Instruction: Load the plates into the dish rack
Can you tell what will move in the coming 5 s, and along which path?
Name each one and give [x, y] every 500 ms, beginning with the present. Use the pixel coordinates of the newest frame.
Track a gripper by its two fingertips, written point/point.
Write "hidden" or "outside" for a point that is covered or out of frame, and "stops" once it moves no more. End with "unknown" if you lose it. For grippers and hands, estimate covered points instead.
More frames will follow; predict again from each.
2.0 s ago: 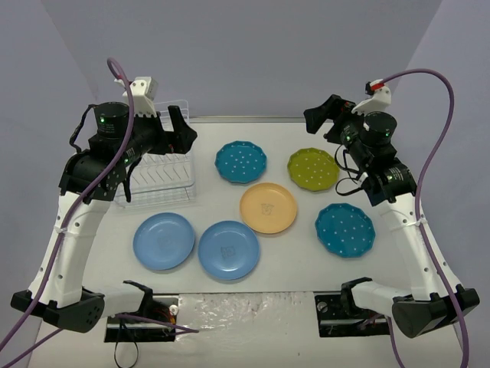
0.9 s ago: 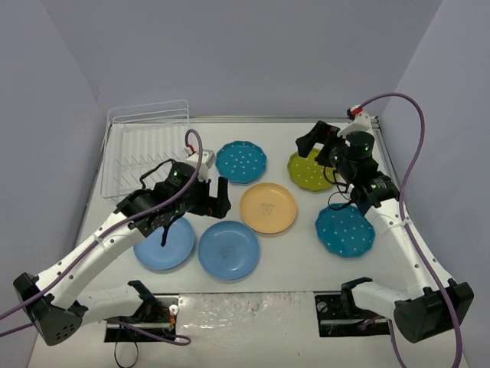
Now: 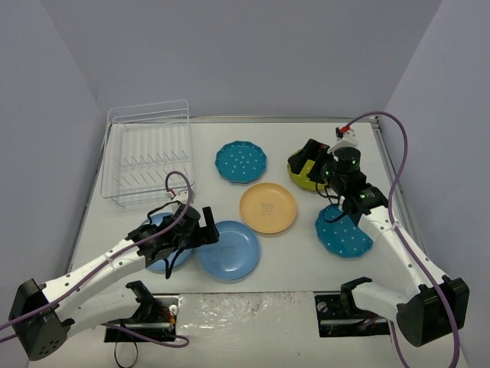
light blue plate with bear print: [229, 250] [229, 250] [229, 250] [229, 250] [230, 250] [231, 250] [232, 249] [237, 252] [233, 226] [179, 166] [136, 138]
robot's left gripper: [190, 238]/[218, 233] [196, 250]/[223, 245] [196, 254]/[223, 249] [193, 258]/[220, 252] [195, 261]/[219, 255] [202, 260]/[216, 257] [202, 263]/[212, 259] [208, 259]/[210, 258] [201, 231]/[204, 230] [149, 170]/[153, 170] [104, 141]/[107, 140]
robot's right gripper: [289, 159]/[314, 166] [289, 163]/[314, 170] [289, 165]/[314, 173] [289, 166]/[314, 174] [289, 167]/[313, 176] [289, 169]/[314, 177] [289, 170]/[313, 178] [289, 171]/[313, 180] [288, 171]/[312, 179] [287, 169]/[311, 177] [284, 163]/[309, 170]

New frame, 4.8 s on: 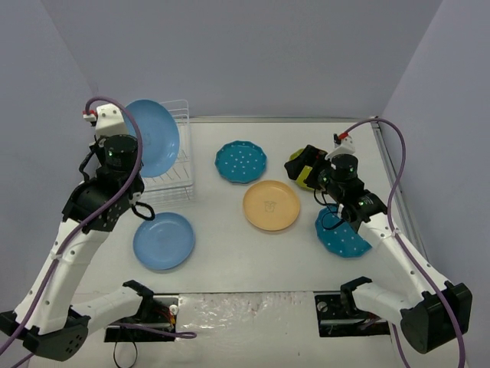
light blue plate with bear print: [147, 138] [113, 137] [95, 144] [93, 151] [96, 152] [102, 155] [106, 155] [111, 159] [115, 162] stops
robot's left gripper: [115, 149]/[118, 148] [80, 142]/[83, 140] [84, 153]/[87, 152] [75, 157]/[77, 156] [80, 161]/[83, 159] [83, 166]/[85, 165] [89, 167]/[91, 166] [87, 180]/[101, 174] [79, 172]/[99, 163] [74, 163]/[98, 152] [75, 152]/[102, 139]
robot's right gripper: [286, 164]/[310, 172] [283, 164]/[307, 170] [281, 165]/[306, 170] [279, 166]/[303, 170] [279, 169]/[303, 174] [280, 170]/[304, 175] [283, 173]/[306, 177] [285, 173]/[308, 178] [286, 173]/[309, 178] [282, 176]/[305, 180] [264, 186]/[287, 189]

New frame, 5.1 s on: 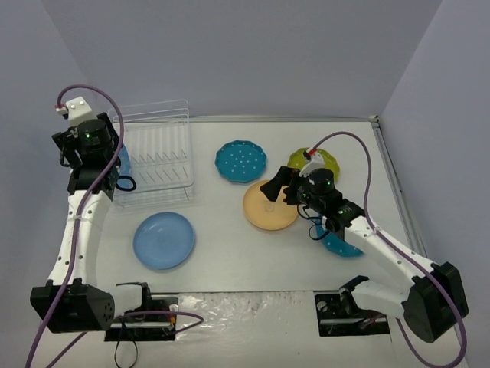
light blue plate: [164, 241] [164, 241] [164, 241] [163, 241] [176, 242] [194, 213] [210, 194] [216, 188] [220, 185] stops
robot's left gripper: [75, 150]/[102, 138] [95, 168]/[124, 155] [109, 181]/[137, 170] [112, 182]/[138, 171] [112, 182]/[139, 172] [122, 182]/[147, 171] [157, 181]/[176, 170] [187, 180]/[199, 170] [198, 181]/[206, 174] [204, 184]/[210, 179] [208, 187]/[211, 185]
robot's right gripper: [261, 188]/[283, 190] [203, 230]/[224, 227] [180, 232]/[200, 229] [179, 234]/[191, 231] [190, 233]/[192, 233] [222, 199]/[224, 199] [241, 189]/[243, 189] [246, 184]/[248, 184] [251, 181]/[252, 181] stops

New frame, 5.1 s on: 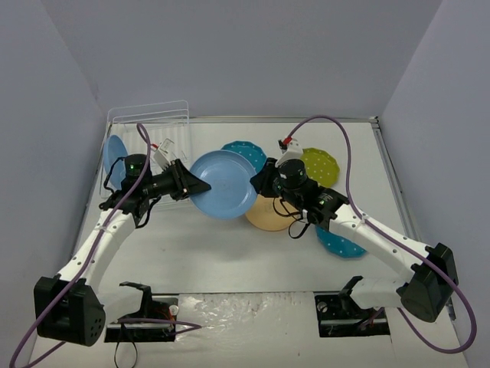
light blue plate: [223, 184] [211, 165] [140, 141] [124, 152] [125, 156] [126, 158] [126, 160] stops
robot's left gripper: [208, 188]/[211, 186] [198, 172]/[201, 171] [119, 142]/[126, 141] [107, 150]/[113, 150] [108, 145]/[113, 145] [111, 148]/[116, 148] [112, 153]/[117, 153] [118, 158]/[123, 158] [117, 161]/[131, 162] [110, 154]/[129, 155] [103, 145]/[122, 145]
robot's right gripper: [251, 179]/[255, 180] [250, 175]/[272, 177] [260, 179]/[284, 181] [258, 183]/[282, 184] stops

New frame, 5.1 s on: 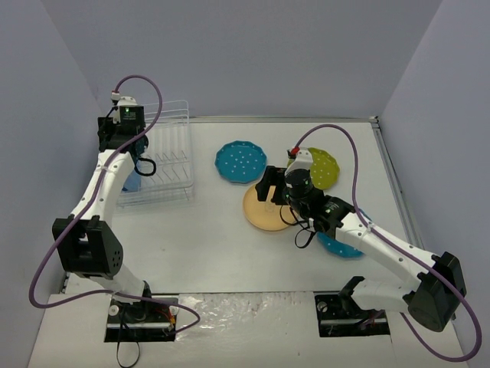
light orange plate: [271, 205] [271, 205] [271, 205] [271, 205] [269, 204] [269, 204] [269, 188] [269, 183] [271, 180] [261, 172] [229, 157]
robot's left gripper: [104, 147]/[124, 146] [167, 148]/[188, 151] [190, 171]/[210, 174] [193, 170]/[212, 173] [195, 171]/[214, 173] [198, 174]/[217, 176] [214, 177]/[237, 178] [241, 179]/[258, 177] [251, 173]/[257, 171] [251, 176]/[254, 175] [218, 162]/[221, 161]
robot's right gripper: [258, 186]/[280, 187] [277, 198]/[298, 204] [287, 209]/[304, 219] [282, 210]/[296, 221] [288, 215]/[293, 219] [293, 214]/[294, 215] [294, 196]/[296, 197] [296, 192]/[298, 193] [298, 190]/[300, 191] [296, 186]/[298, 188] [287, 180]/[310, 192]

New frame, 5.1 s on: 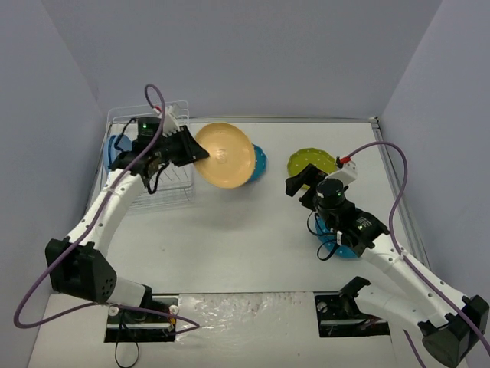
light orange plate: [224, 155] [146, 143] [132, 154] [130, 155] [131, 156] [133, 158] stops
robot's left gripper: [205, 155]/[209, 154] [124, 144]/[130, 144] [115, 153]/[120, 152] [112, 150]/[117, 150] [115, 152]/[120, 152] [121, 156]/[126, 156] [117, 156]/[130, 155] [115, 150]/[130, 149] [132, 135]/[152, 133] [242, 183]/[259, 185] [295, 214]/[309, 214]
robot's right gripper: [288, 180]/[310, 192] [287, 183]/[311, 193] [285, 184]/[309, 194] [283, 185]/[307, 194] [283, 186]/[306, 195] [283, 187]/[306, 196] [282, 187]/[306, 197] [282, 188]/[305, 197] [288, 187]/[311, 197] [332, 184]/[353, 203] [346, 190]/[366, 210]

